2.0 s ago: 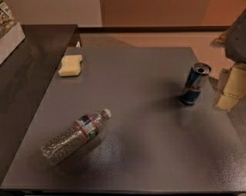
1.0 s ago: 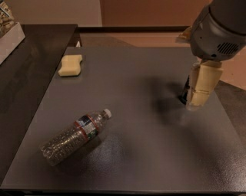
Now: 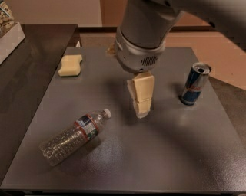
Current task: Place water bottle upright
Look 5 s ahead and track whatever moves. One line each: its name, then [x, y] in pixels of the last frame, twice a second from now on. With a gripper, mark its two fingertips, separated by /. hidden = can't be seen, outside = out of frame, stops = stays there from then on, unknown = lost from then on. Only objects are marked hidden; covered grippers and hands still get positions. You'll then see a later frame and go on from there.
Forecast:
clear plastic water bottle: [75, 136] [75, 136] [75, 136] [75, 136] [75, 136] [75, 131] [77, 116] [83, 98] [91, 87] [86, 77] [87, 73]
robot gripper: [141, 116]/[107, 52] [126, 130]/[86, 70] [113, 144]/[70, 88] [104, 151]/[65, 101] [97, 154]/[66, 109] [90, 137]/[79, 120] [91, 120]/[80, 105] [96, 101]/[83, 87] [101, 88]/[85, 77] [95, 78]/[78, 67] [96, 72]/[79, 62]

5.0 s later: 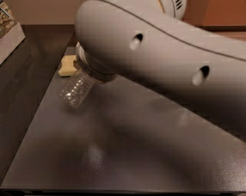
clear plastic water bottle: [87, 73] [85, 61] [83, 53] [81, 50] [89, 47] [94, 44] [94, 50] [100, 58] [101, 67] [93, 77] [91, 80]
robot gripper: [96, 72]/[79, 62] [94, 58]/[75, 52] [92, 47]/[72, 44] [90, 43]/[69, 44] [98, 42]/[76, 44] [105, 39]/[80, 41] [106, 45]/[80, 49] [111, 52]/[86, 58] [113, 61]/[87, 69] [105, 71]/[78, 78] [103, 74]/[75, 82]

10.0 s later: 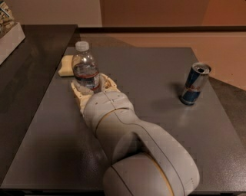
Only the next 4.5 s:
clear plastic water bottle: [88, 80] [94, 74] [104, 65] [108, 59] [108, 58] [107, 60] [105, 62] [106, 65] stops
robot gripper: [100, 74]/[73, 82] [107, 69]/[80, 74] [117, 62]/[91, 64] [121, 55]/[97, 59] [120, 53]/[98, 60] [117, 54]/[96, 63] [115, 56]/[95, 66] [115, 59]/[95, 69] [125, 57]/[88, 76] [133, 55]/[80, 84]

